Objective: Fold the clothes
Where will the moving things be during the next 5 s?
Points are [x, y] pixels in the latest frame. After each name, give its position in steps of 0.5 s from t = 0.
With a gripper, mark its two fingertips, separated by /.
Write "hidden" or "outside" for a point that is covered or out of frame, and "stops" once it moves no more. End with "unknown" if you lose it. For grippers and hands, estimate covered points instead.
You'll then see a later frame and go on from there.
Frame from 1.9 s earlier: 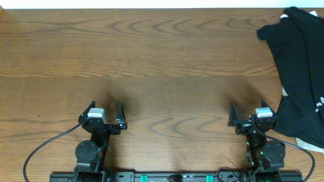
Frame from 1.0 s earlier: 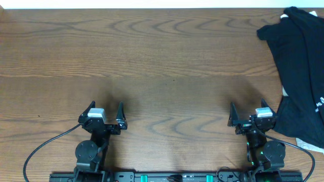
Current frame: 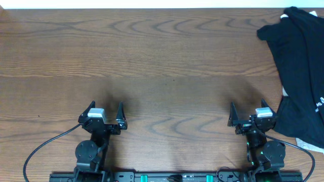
black t-shirt with white logo: [301, 76] [301, 76] [301, 76] [301, 76] [301, 76] [301, 76] [301, 76] [301, 76] [301, 76] [298, 71] [280, 65]
robot's left gripper: [96, 102]/[122, 103] [96, 102]/[122, 103] [97, 102]/[122, 103] [100, 110]/[125, 109] [104, 111]/[129, 111] [105, 112]/[129, 111] [105, 112]/[129, 111] [105, 112]/[129, 111] [104, 111]/[129, 110] stops
robot's right gripper: [232, 103]/[260, 100] [232, 103]/[260, 100] [231, 104]/[258, 102] [234, 114]/[262, 113] [233, 111]/[259, 113] [269, 115]/[293, 133] [272, 119]/[292, 135] [273, 122]/[287, 132] [277, 128]/[277, 128] [263, 93]/[263, 93] [204, 91]/[204, 91]

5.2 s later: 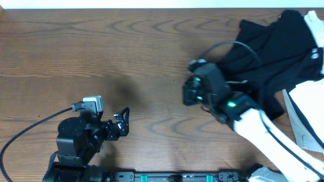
black t-shirt with white logo: [270, 63] [226, 71] [226, 71] [226, 71] [226, 71] [226, 71] [225, 72] [193, 74] [169, 78] [161, 79] [161, 79]
robot's left gripper: [104, 108]/[129, 108] [104, 108]/[129, 108] [109, 106]/[132, 104] [156, 109]/[177, 110] [179, 117]/[200, 117] [186, 118]/[194, 117] [189, 118]/[190, 118] [133, 100]/[134, 99] [102, 102]/[118, 88] [138, 113]/[158, 107] [159, 115]/[176, 107]
robot's right gripper: [180, 86]/[180, 86] [153, 68]/[170, 65] [214, 77]/[240, 79] [246, 96]/[275, 104] [246, 99]/[275, 107] [246, 101]/[275, 109] [246, 102]/[275, 109] [248, 104]/[277, 112] stops

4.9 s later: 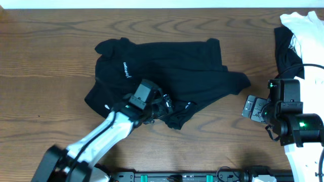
robot's left gripper: [158, 113]/[175, 105] [163, 110]/[179, 102] [164, 116]/[177, 108] [161, 107]/[175, 98] [158, 108]/[173, 100] [157, 106]/[171, 98] [159, 106]/[169, 100] [162, 104]/[166, 102] [159, 107]/[167, 102] [156, 107]/[165, 101] [157, 106]/[165, 101]

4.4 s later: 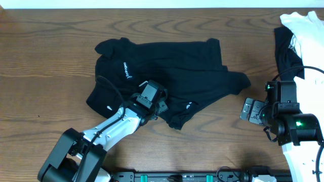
black t-shirt with white logo: [161, 79] [161, 79] [161, 79] [160, 79] [155, 83] [152, 86] [150, 88] stops
robot's left gripper: [157, 107]/[166, 102] [156, 106]/[165, 100] [160, 105]/[160, 105] [142, 112]/[142, 112] [115, 124]/[116, 123] [108, 124]/[108, 124] [101, 124]/[101, 123] stops
robot's right gripper: [246, 107]/[274, 115] [245, 108]/[274, 115] [245, 108]/[274, 116] [245, 107]/[274, 115] [233, 93]/[259, 99] [225, 98]/[247, 103] [224, 95]/[245, 101] [224, 97]/[237, 102] [225, 100]/[236, 105] [227, 103]/[234, 107] [229, 106]/[233, 108]

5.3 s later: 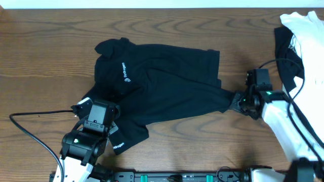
black t-shirt with white logo: [150, 88] [150, 88] [150, 88] [150, 88] [150, 88] [152, 87] [161, 85] [169, 99] [173, 90] [178, 80] [189, 40]
robot's left gripper: [100, 122]/[101, 121] [100, 122]/[101, 121] [100, 122]/[101, 121] [100, 122]/[101, 121] [100, 122]/[101, 121] [100, 121]/[101, 120] [101, 102]/[101, 102] [86, 92]/[87, 92] [58, 85]/[59, 85] [103, 41]/[104, 41] outside
robot's right gripper: [236, 105]/[236, 105] [230, 107]/[239, 111] [227, 107]/[235, 111] [228, 106]/[233, 109] [230, 107]/[230, 107] [233, 106]/[233, 106] [253, 95]/[253, 95] [290, 79]/[290, 79] outside [280, 48]/[280, 48] [292, 6]/[292, 6]

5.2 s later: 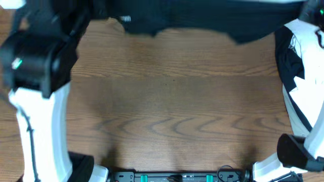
black t-shirt with white logo: [197, 13] [186, 62] [190, 74] [188, 79] [188, 107] [194, 107] [194, 48] [195, 30] [200, 75] [204, 80] [206, 83]
robot's left gripper: outside [119, 67]/[120, 67] [131, 101]/[131, 101] [131, 87]/[131, 87] [85, 91]/[86, 91] [117, 40]/[118, 40] outside [115, 51]/[115, 51] [135, 105]/[135, 105] [143, 111]/[143, 111] [148, 126]/[148, 126]
robot's right gripper: [316, 10]/[316, 10] [278, 76]/[278, 76] [263, 105]/[263, 105] [276, 92]/[276, 92] outside [306, 49]/[306, 49] outside [304, 60]/[304, 60] [277, 106]/[277, 106] [284, 110]/[284, 110] [287, 111]/[287, 111]

